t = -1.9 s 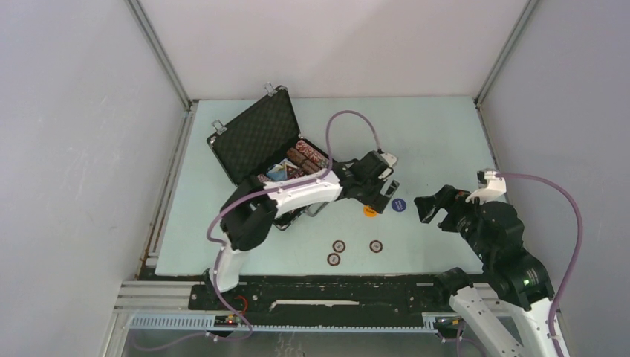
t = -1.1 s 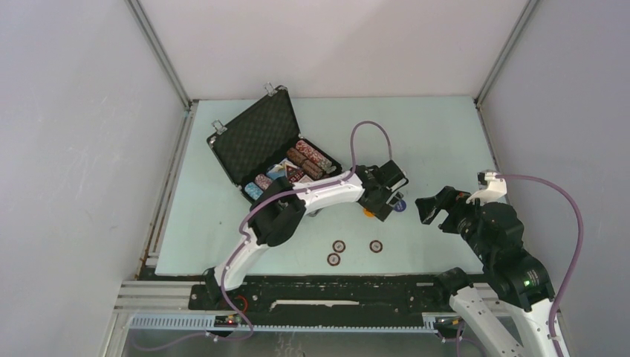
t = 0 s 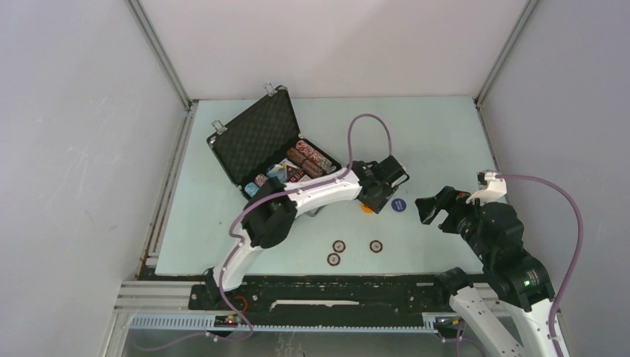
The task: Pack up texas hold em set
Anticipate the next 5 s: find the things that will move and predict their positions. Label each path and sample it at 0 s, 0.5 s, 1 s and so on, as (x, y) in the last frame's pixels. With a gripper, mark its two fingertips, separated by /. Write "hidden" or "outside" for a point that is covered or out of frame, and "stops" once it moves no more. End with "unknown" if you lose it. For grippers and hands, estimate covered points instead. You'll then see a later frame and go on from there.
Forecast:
orange round button: (367, 206) (309, 185) stops
robot's left gripper: (365, 199)/(375, 208) (309, 178)/(321, 183) (302, 180)/(314, 184) (298, 175)/(317, 182) (315, 166)/(341, 175) (385, 184)/(408, 194) (391, 194)/(411, 207) (395, 198)/(406, 206) (390, 193)/(403, 202) (380, 199)/(400, 213) (383, 202)/(402, 214)

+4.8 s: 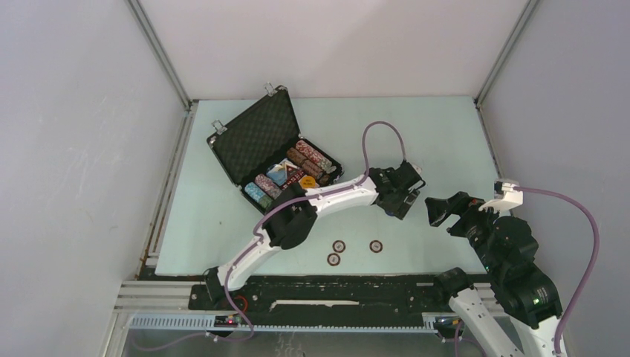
blue round button: hidden hidden (390, 209) hidden hidden (389, 208) hidden hidden (349, 190) stops
robot's left gripper: (382, 203)/(400, 215) (384, 203)/(400, 213) (385, 204)/(397, 211) (381, 204)/(395, 214) (383, 203)/(397, 213) (385, 203)/(395, 211) (346, 194)/(355, 199) (334, 186)/(355, 196) (343, 181)/(365, 193) (342, 184)/(360, 194) (345, 187)/(356, 193)

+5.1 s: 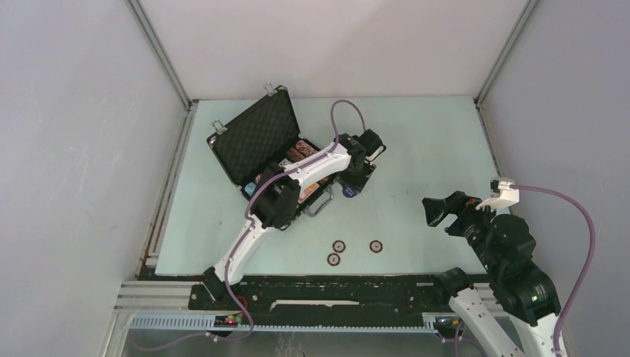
blue round button: (349, 190) (353, 180) (308, 188) (282, 182) (280, 181) (280, 181) (280, 181) (280, 181) (280, 181) (280, 180) hidden
robot's left gripper: (346, 187)/(356, 193) (350, 174)/(361, 180) (304, 182)/(316, 188) (295, 188)/(305, 192) (290, 174)/(310, 181) (271, 174)/(291, 182) (270, 178)/(287, 185) (271, 179)/(285, 185) (275, 180)/(281, 182) (279, 181)/(283, 182) (284, 181)/(284, 181)

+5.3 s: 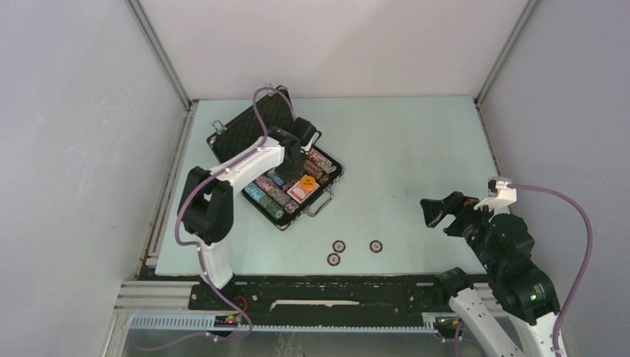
robot's left gripper: (288, 181)/(288, 181) (293, 186)/(293, 186) (295, 191)/(298, 191) (285, 190)/(299, 192) (308, 193)/(333, 204) (330, 227)/(352, 242) (326, 231)/(347, 245) (279, 187)/(305, 193) (253, 161)/(283, 170) (249, 167)/(279, 177) (248, 165)/(279, 175)
robot's right gripper: (423, 200)/(450, 204) (423, 200)/(450, 204) (423, 200)/(450, 204) (422, 199)/(449, 204) (421, 199)/(448, 203) (421, 199)/(448, 203) (420, 199)/(446, 203) (386, 209)/(412, 212) (359, 237)/(387, 236) (363, 239)/(387, 240) (364, 245)/(385, 245)

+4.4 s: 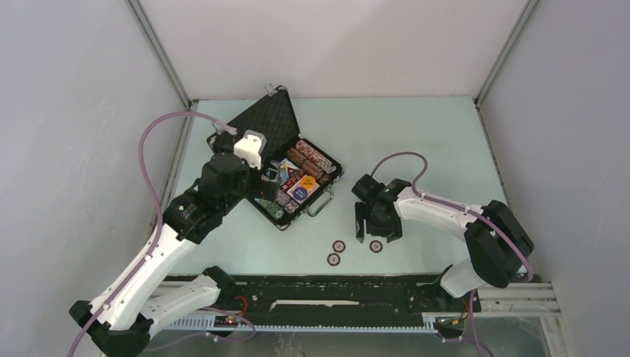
brown poker chip: (376, 246) (376, 246) (376, 246) (373, 246) (365, 242) (348, 241) (336, 243) (338, 245) hidden hidden hidden
robot's left gripper: (250, 168)/(280, 178) (248, 166)/(279, 175) (248, 165)/(279, 175) (249, 165)/(279, 175) (249, 165)/(279, 175) (237, 163)/(269, 170) (229, 163)/(261, 167) (227, 163)/(260, 167) (216, 163)/(250, 164) stops
robot's right gripper: (363, 240)/(388, 240) (363, 243)/(384, 243) (366, 245)/(384, 245) (365, 246)/(380, 245) (364, 244)/(376, 244) (333, 237)/(345, 235) (331, 244)/(345, 241) (329, 247)/(348, 243) (321, 251)/(344, 254) stops

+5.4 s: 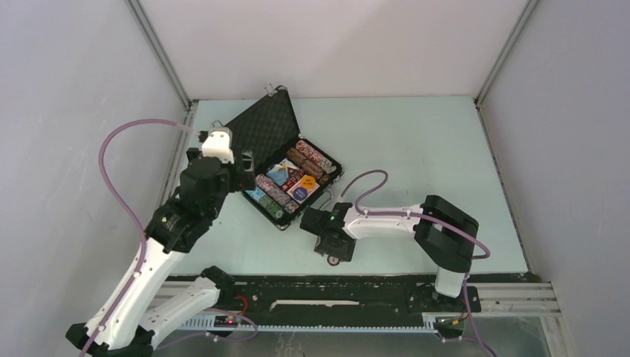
brown poker chip: (334, 259) (333, 259) (328, 258) (287, 243) (259, 235) stops
robot's left gripper: (217, 162)/(251, 164) (219, 163)/(253, 164) (219, 163)/(253, 165) (219, 163)/(253, 165) (222, 162)/(256, 164) (239, 183)/(270, 183) (248, 236)/(275, 226) (253, 235)/(274, 224) (244, 241)/(265, 229) (249, 237)/(262, 229) (247, 243)/(263, 234)
robot's right gripper: (324, 254)/(342, 259) (325, 256)/(342, 262) (328, 257)/(340, 261) (323, 251)/(332, 253) (326, 236)/(341, 239) (370, 202)/(398, 203) (390, 196)/(417, 197) stops

